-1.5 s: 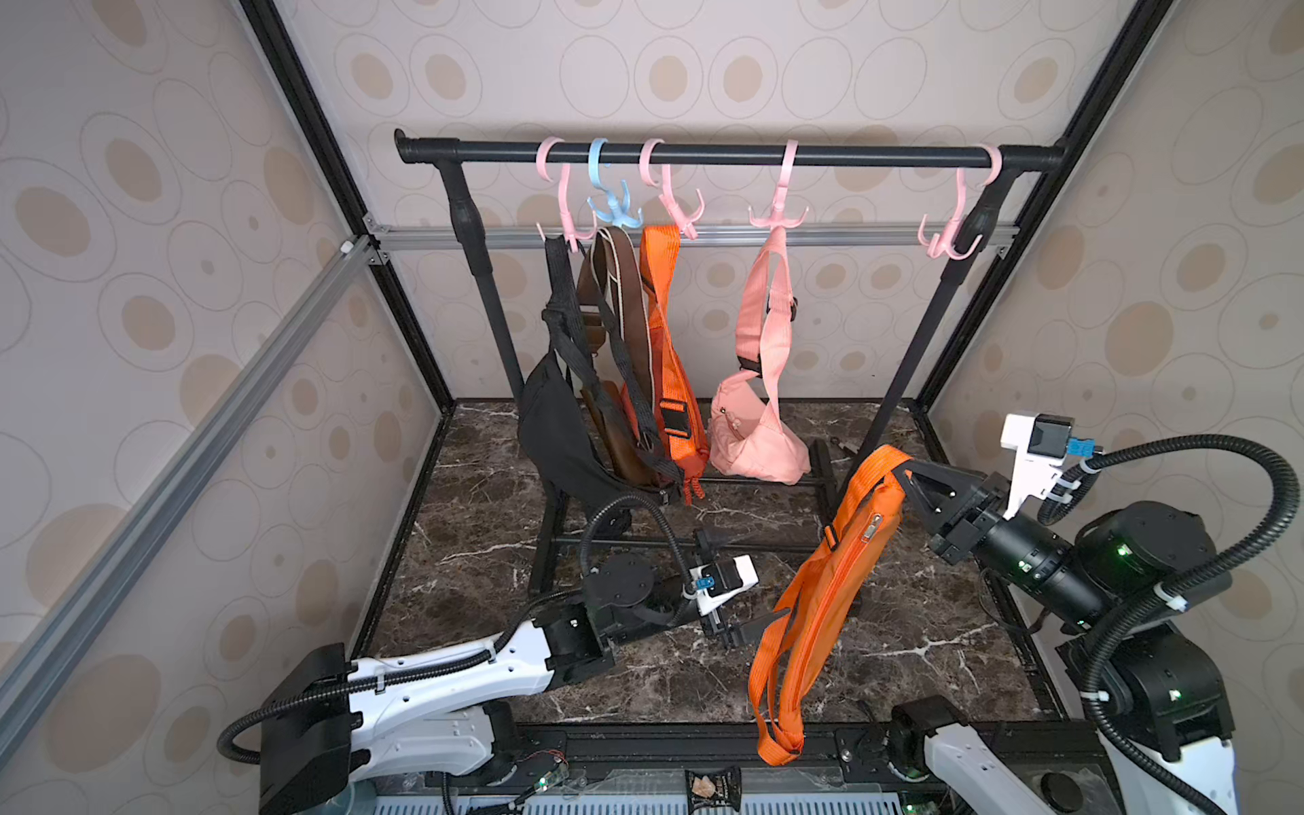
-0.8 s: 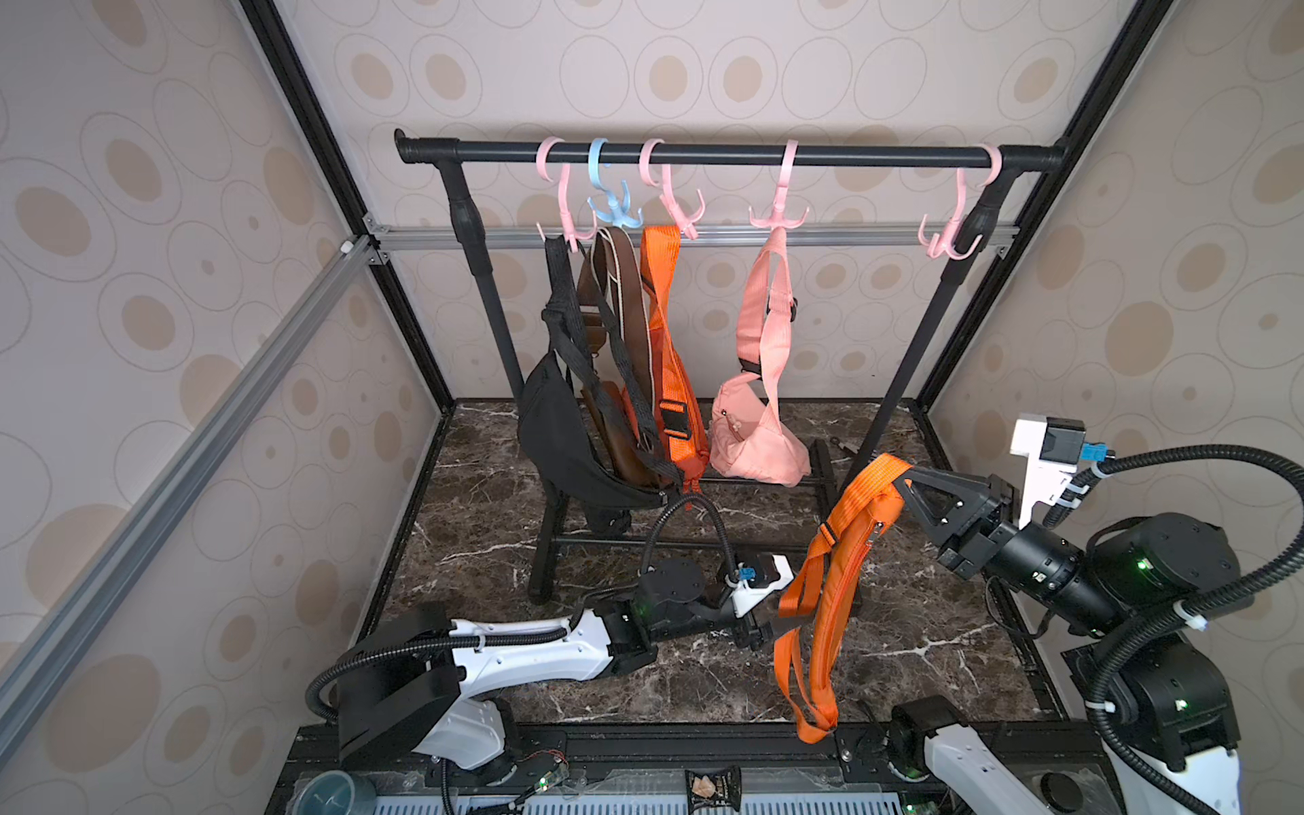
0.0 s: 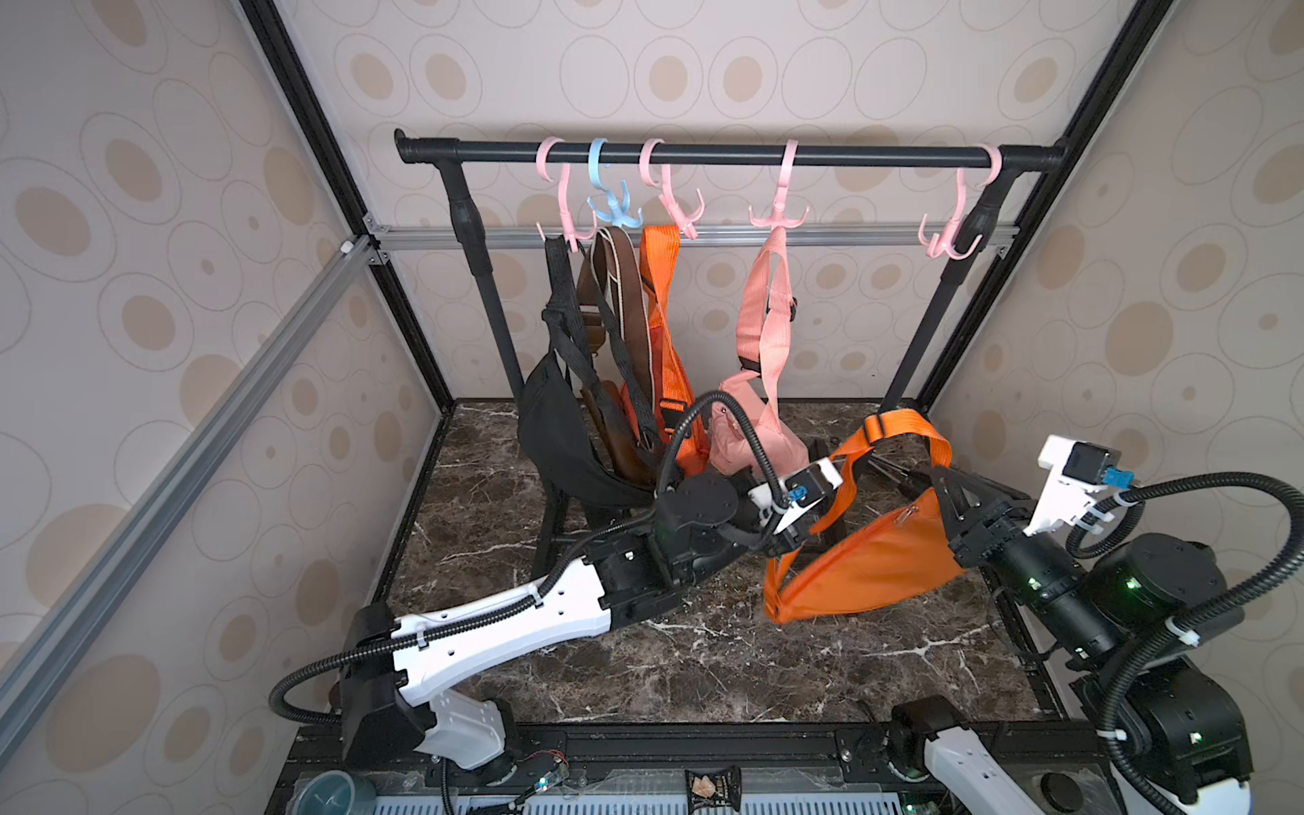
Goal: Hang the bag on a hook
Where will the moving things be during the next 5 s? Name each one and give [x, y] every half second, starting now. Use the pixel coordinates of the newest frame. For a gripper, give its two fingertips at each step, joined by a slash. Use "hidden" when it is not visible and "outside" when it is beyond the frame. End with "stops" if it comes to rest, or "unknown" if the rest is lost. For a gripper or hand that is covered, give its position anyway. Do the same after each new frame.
orange sling bag: [872, 544] [891, 519] [909, 494] [844, 487] [758, 485] [773, 482] [787, 479] [803, 483] [816, 526] [798, 585] [803, 558]
pink sling bag: [758, 401] [756, 395] [754, 388] [777, 387] [805, 387] [784, 434] [763, 480] [746, 518] [748, 512] [748, 489] [748, 489]
pink plastic hook: [958, 210] [958, 210] [958, 210] [958, 210] [958, 210] [958, 210] [958, 210] [958, 209] [956, 203] [944, 185] [960, 204]
robot's left gripper: [823, 478]/[823, 478] [932, 369]/[932, 370] [925, 356]/[925, 356] [908, 297]/[908, 297] [872, 229]/[872, 229] [927, 273]/[927, 273] [910, 281]/[910, 281] [880, 270]/[880, 270] [880, 358]/[880, 358] [856, 382]/[856, 382] [851, 383]/[851, 383]
robot's right gripper: [932, 464]/[941, 464] [961, 437]/[989, 434] [922, 408]/[949, 396] [935, 393]/[971, 380] [906, 436]/[931, 428] [923, 408]/[954, 395] [905, 354]/[947, 340] [938, 298]/[988, 294] [926, 205]/[979, 205] [870, 222]/[915, 221] [874, 240]/[914, 234]

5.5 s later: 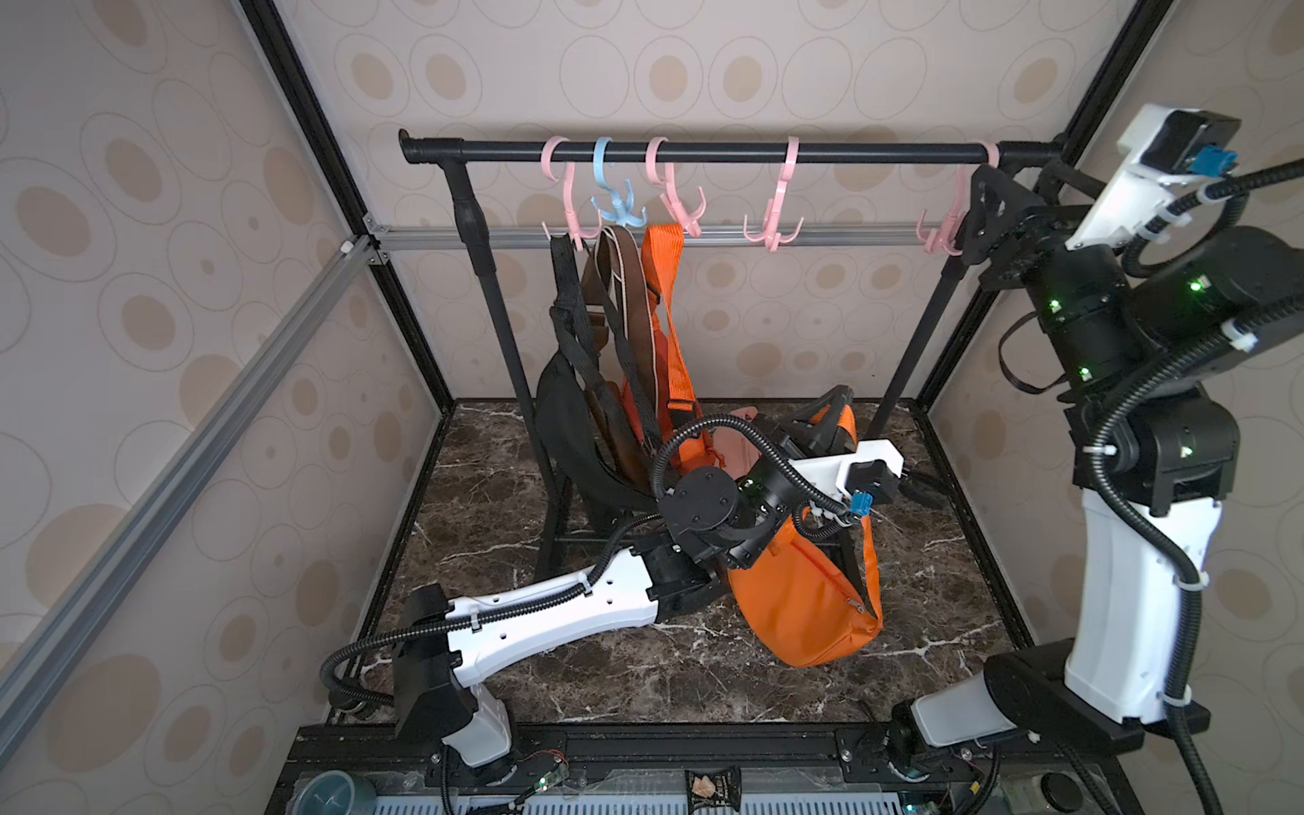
orange sling bag: [811, 579] [807, 577] [804, 578] [803, 581] [811, 544] [804, 474] [793, 474] [790, 469] [787, 470] [798, 453] [813, 434]
pink plastic hook: [958, 208] [942, 190] [910, 182] [852, 187] [841, 204] stops
robot's left gripper: [850, 389]/[850, 390] [849, 401]/[849, 401] [848, 403]/[848, 403] [849, 399]/[849, 399] [866, 318]/[866, 319] [848, 253]/[848, 253] [850, 259]/[850, 259] [832, 252]/[833, 252] [829, 244]/[829, 244] [829, 242]/[829, 243] [827, 233]/[828, 233]
robot's right gripper: [977, 169]/[1038, 167] [905, 198]/[956, 198] [885, 192]/[920, 192] [817, 209]/[851, 206] [879, 258]/[925, 246] [912, 302]/[968, 268] [845, 293]/[879, 261] [842, 322]/[874, 296] [831, 318]/[860, 290] [818, 295]/[821, 293] [870, 225]/[871, 224]

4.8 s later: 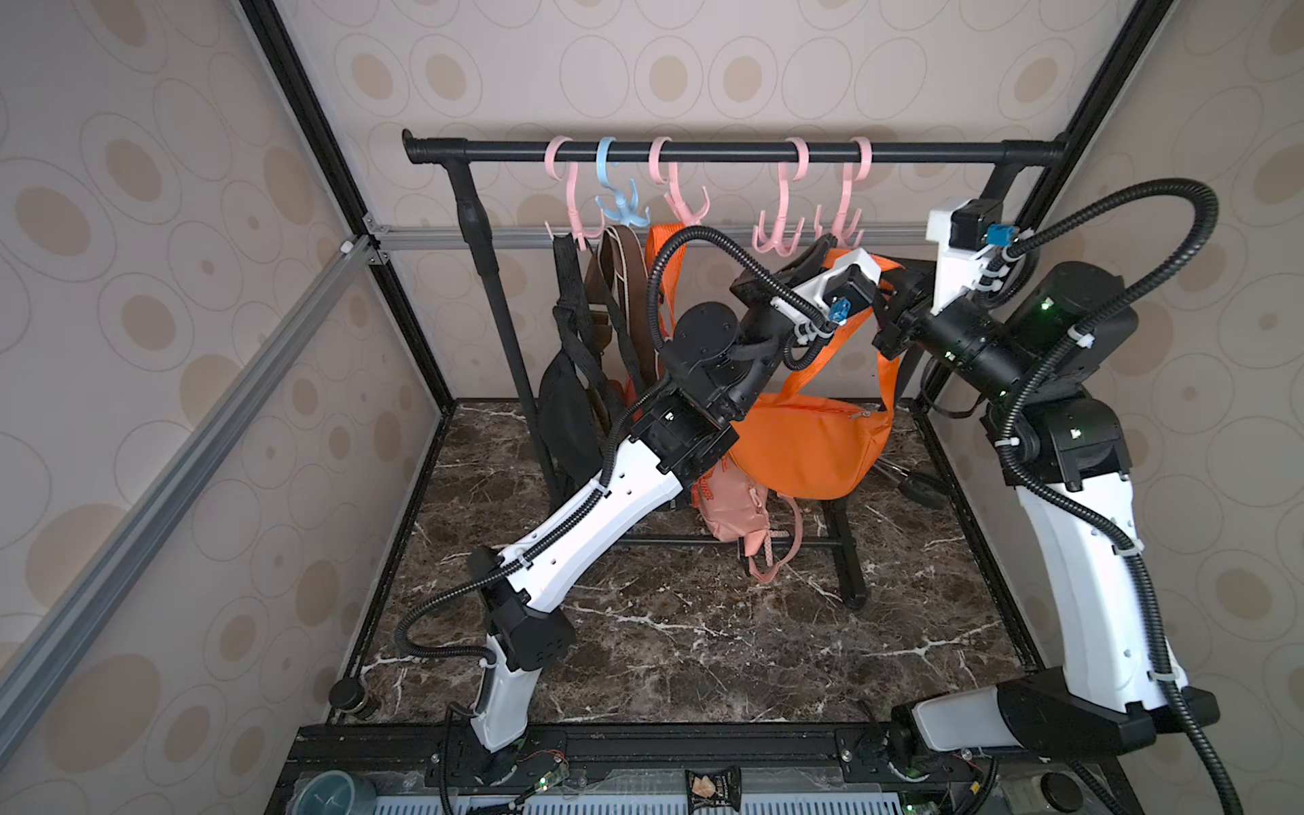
orange sling bag: [811, 428] [815, 444] [819, 399] [816, 407] [813, 416] [812, 430] [813, 431] [821, 426] [820, 427] [825, 440] [825, 424]
black clothes rack: [725, 334] [725, 334] [725, 334] [725, 334] [725, 334] [725, 331] [729, 332] [745, 338] [754, 337] stops
robot's left gripper: [822, 235]/[822, 235] [819, 231]/[819, 231] [824, 233]/[824, 233] [822, 220]/[822, 220] [802, 235]/[802, 235] [801, 244]/[801, 244] [804, 265]/[804, 265] [821, 250]/[821, 250] [819, 258]/[820, 258] [825, 265]/[825, 265] [819, 230]/[820, 230]
robot's right gripper: [856, 260]/[857, 259] [859, 215]/[860, 214] [867, 210]/[868, 210] [885, 199]/[885, 198] [858, 213]/[859, 213] [854, 222]/[855, 221] [852, 247]/[852, 247] [880, 239]/[880, 239] [870, 243]/[870, 243] [887, 254]/[887, 254] [886, 206]/[887, 206]

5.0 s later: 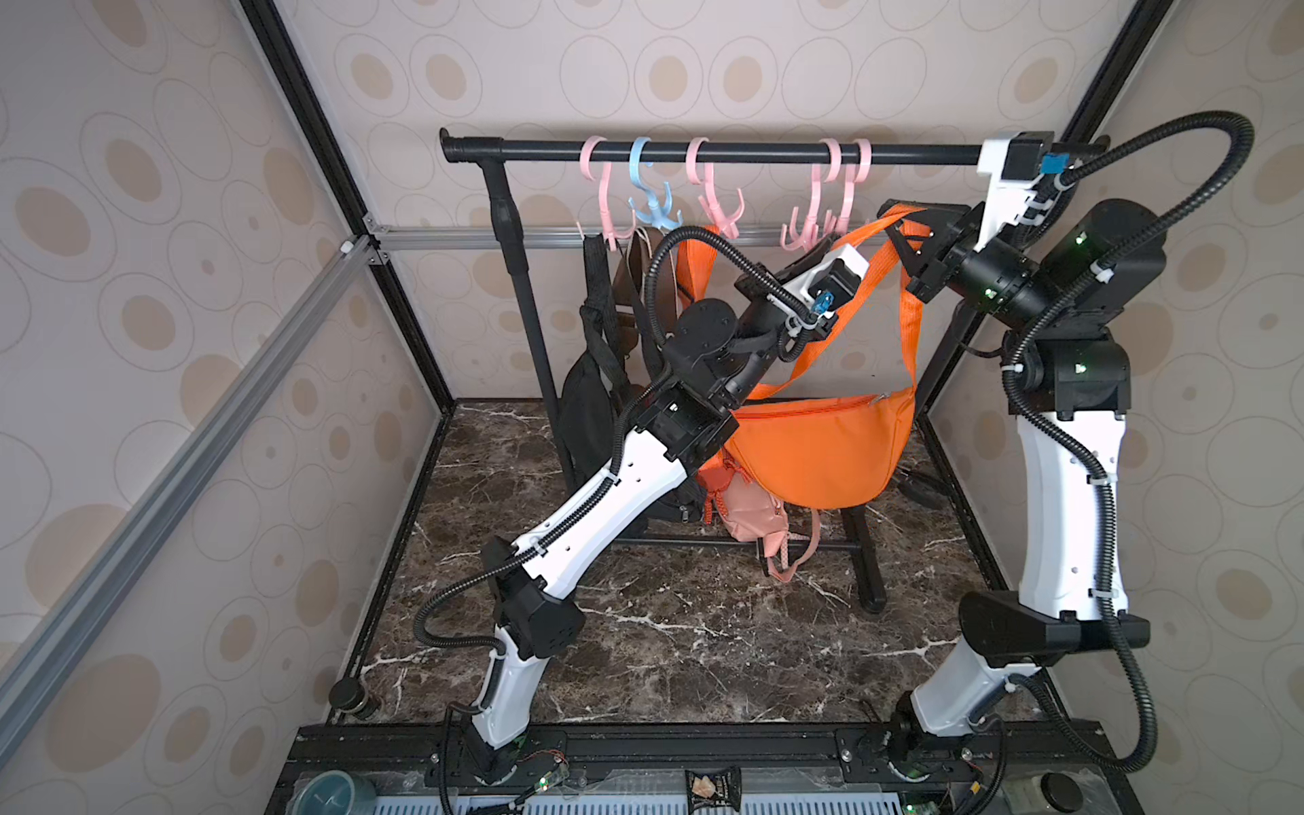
pink plastic hook: [846, 202] [846, 194] [852, 192] [854, 191] [858, 189] [869, 193] [876, 191] [883, 189] stops
robot's left gripper: [819, 230]/[820, 230] [799, 234]/[799, 234] [798, 239]/[798, 239] [800, 247]/[800, 247] [797, 258]/[797, 258] [796, 244]/[796, 244] [787, 259]/[787, 259] [769, 257]/[807, 286] [737, 288]/[798, 329] [689, 402]/[744, 438] [647, 463]/[702, 490]
robot's right gripper: [886, 206]/[887, 206] [860, 213]/[860, 213] [858, 225]/[858, 225] [856, 233]/[857, 233] [871, 233]/[879, 231] [878, 203]/[879, 202] [857, 239]/[858, 239] [874, 246]/[905, 247] [883, 290]/[925, 300] [832, 436]/[870, 451] [802, 518]/[834, 532]

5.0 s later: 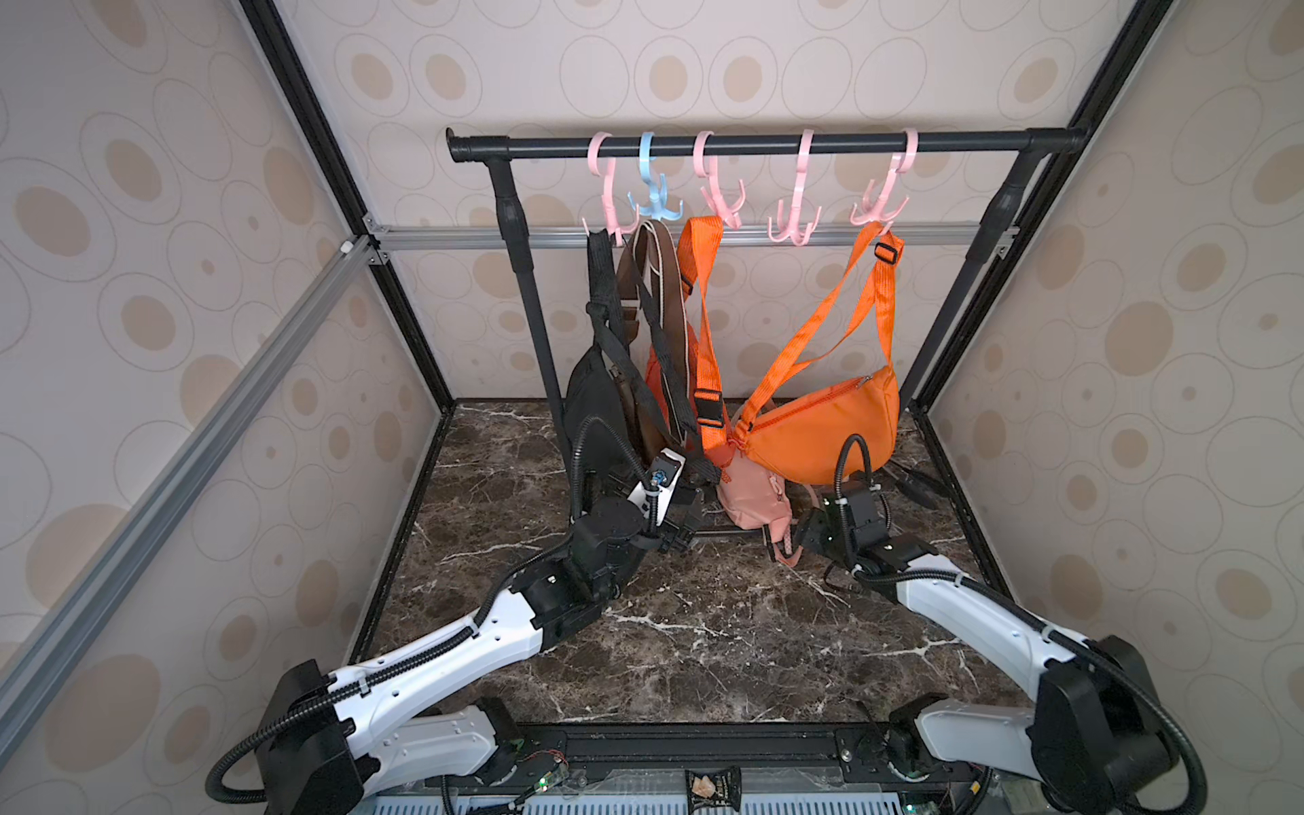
pink sling bag: [760, 497] [758, 495] [758, 493] [762, 541] [757, 563] [752, 584] [749, 593] [756, 550] [793, 409] [838, 363] [797, 365]
robot's left gripper: [647, 463]/[702, 490] [635, 487]/[690, 510] [639, 492]/[693, 514] [638, 487]/[692, 509] [628, 453]/[688, 484] [679, 462]/[724, 524] [719, 460]/[752, 512] [741, 424]/[741, 424] [738, 215]/[738, 215] [766, 248]/[766, 248] [743, 227]/[743, 227]
robot's right gripper: [802, 518]/[834, 532] [808, 522]/[810, 523] [797, 498]/[797, 498] [773, 477]/[773, 477] [755, 473]/[755, 473] [772, 467]/[772, 467] [774, 478]/[774, 478] [814, 448]/[814, 448] [880, 279]/[880, 279] [934, 184]/[934, 184] [897, 199]/[909, 203]

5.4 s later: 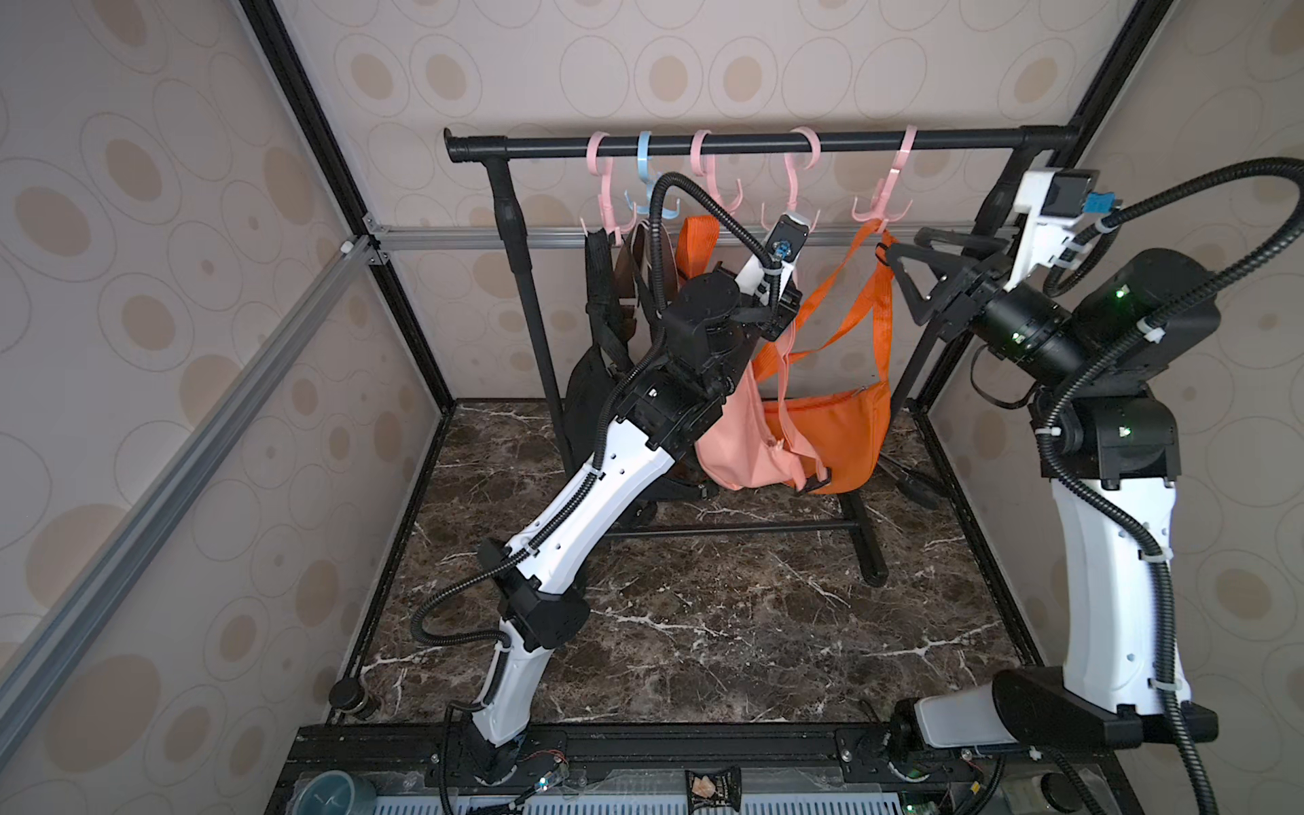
pink sling bag: [758, 422] [758, 423] [754, 422] [755, 411] [777, 375] [780, 377] [779, 379] [771, 390] [768, 402] [770, 401] [762, 383]
robot's left gripper: [774, 245]/[774, 245] [778, 252]/[778, 252] [739, 213]/[739, 213] [736, 220]/[736, 220] [716, 218]/[716, 218] [723, 234]/[723, 234] [715, 234]/[716, 234] [720, 257]/[720, 257] [731, 279]/[731, 279] [721, 278]/[769, 304] [717, 274]/[782, 308]
robot's right gripper: [886, 246]/[912, 234] [791, 310]/[816, 284] [772, 354]/[794, 330] [803, 295]/[803, 295] [823, 200]/[823, 200] [831, 203]/[831, 203] [816, 207]/[816, 207] [794, 235]/[794, 235] [777, 258]/[777, 258] [772, 258]/[795, 247] [790, 253]/[837, 232]

